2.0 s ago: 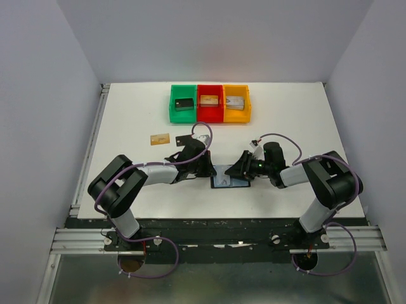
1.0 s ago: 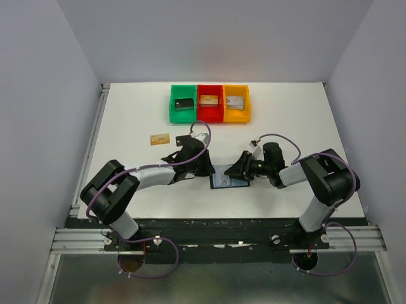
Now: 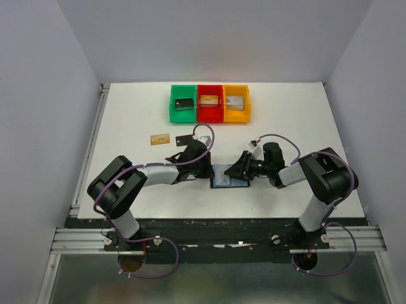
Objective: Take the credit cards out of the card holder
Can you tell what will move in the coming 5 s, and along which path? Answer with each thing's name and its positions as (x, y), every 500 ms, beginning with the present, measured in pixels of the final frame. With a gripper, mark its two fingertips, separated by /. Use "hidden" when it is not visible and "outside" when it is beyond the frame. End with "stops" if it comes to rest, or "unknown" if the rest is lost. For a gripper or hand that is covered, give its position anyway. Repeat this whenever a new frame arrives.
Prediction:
silver credit card: (221, 176) (221, 176) (220, 175) (222, 177) (224, 177) (225, 176) (226, 175) (228, 176) stops

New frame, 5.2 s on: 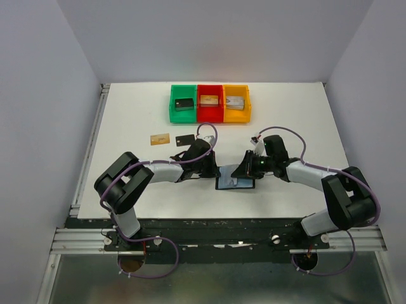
silver credit card: (232, 175) (233, 174) (238, 174) (245, 173) (244, 161) (233, 168) (232, 178) (231, 188) (228, 183) (216, 141) (211, 135)
robot's left gripper: (220, 174)/(220, 174) (220, 174)/(220, 174) (220, 174)/(220, 174) (220, 174)/(220, 174) (215, 159)/(226, 160) (201, 143)/(208, 148) (220, 162)/(220, 172) (224, 178)/(224, 181) (225, 180)/(225, 180) (207, 136)/(207, 136) (207, 134)/(207, 134)
robot's right gripper: (232, 175)/(233, 176) (234, 174)/(234, 174) (239, 175)/(239, 175) (246, 174)/(246, 174) (249, 158)/(249, 158) (235, 169)/(235, 169) (233, 184)/(233, 184) (231, 188)/(231, 188) (231, 190)/(234, 182) (249, 158)/(266, 148) (240, 168)/(255, 161)

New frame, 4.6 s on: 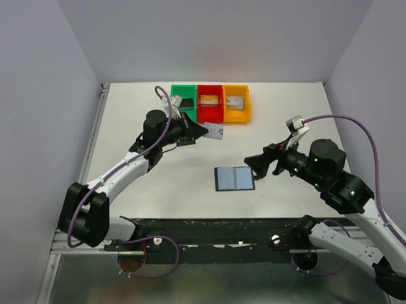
silver credit card: (213, 131) (211, 136) stops
robot's left gripper: (208, 129)/(208, 129) (207, 135)/(207, 135) (207, 137)/(207, 137) (207, 137)/(207, 137) (202, 138)/(205, 136) (194, 137)/(200, 133) (200, 148)/(213, 145) (193, 161)/(209, 157) (193, 166)/(208, 159) (215, 165)/(228, 164) (215, 170)/(228, 171)
robot's right gripper: (245, 158)/(262, 149) (239, 168)/(255, 161) (234, 170)/(249, 163) (233, 170)/(247, 164) (232, 170)/(246, 164) (237, 167)/(255, 163) (256, 172)/(271, 174) (256, 176)/(264, 178) (258, 178)/(258, 178) (256, 181)/(256, 181) (255, 181)/(255, 181)

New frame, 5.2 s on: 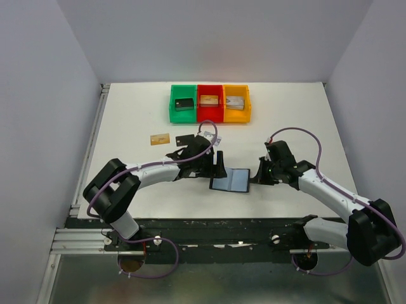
robot's left gripper: (213, 174)/(226, 175) (213, 177)/(226, 178) (219, 179)/(230, 181) (224, 178)/(234, 181) (227, 177)/(237, 181) (234, 177)/(244, 183) (220, 177)/(232, 182) (220, 168)/(233, 172) (226, 174)/(238, 179) stops

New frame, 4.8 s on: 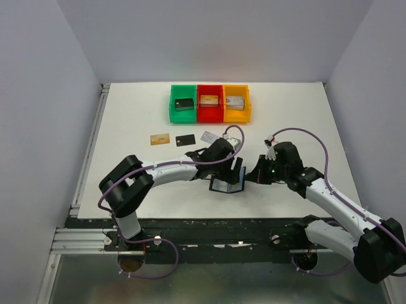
robot's left gripper: (225, 175)/(239, 181) (227, 172)/(241, 178) (228, 174)/(240, 179) (228, 176)/(239, 181) (224, 174)/(237, 179) (221, 172)/(234, 178) (222, 173)/(236, 179) (230, 175)/(243, 183) (235, 176)/(247, 185) (230, 172)/(243, 181) (227, 173)/(240, 182)

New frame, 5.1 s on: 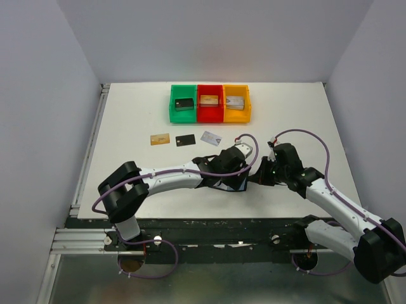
black card holder with blue sleeves: (229, 179) (229, 179) (229, 179) (230, 178) (231, 175) (233, 172) (235, 171) (236, 173) stops
robot's left gripper: (227, 173)/(241, 182) (227, 175)/(241, 184) (228, 176)/(242, 186) (227, 177)/(240, 187) (223, 175)/(236, 184) (220, 171)/(234, 179) (210, 161)/(224, 166) (221, 159)/(231, 163) (227, 166)/(230, 167) (224, 172)/(224, 172) (219, 169)/(219, 169)
robot's right gripper: (252, 179)/(252, 179) (252, 179)/(252, 179) (252, 179)/(252, 179) (252, 179)/(252, 179) (252, 179)/(252, 179) (252, 179)/(252, 179) (253, 179)/(253, 179) (254, 182)/(254, 182) (253, 182)/(259, 182) (248, 174)/(251, 174) (240, 176)/(242, 176)

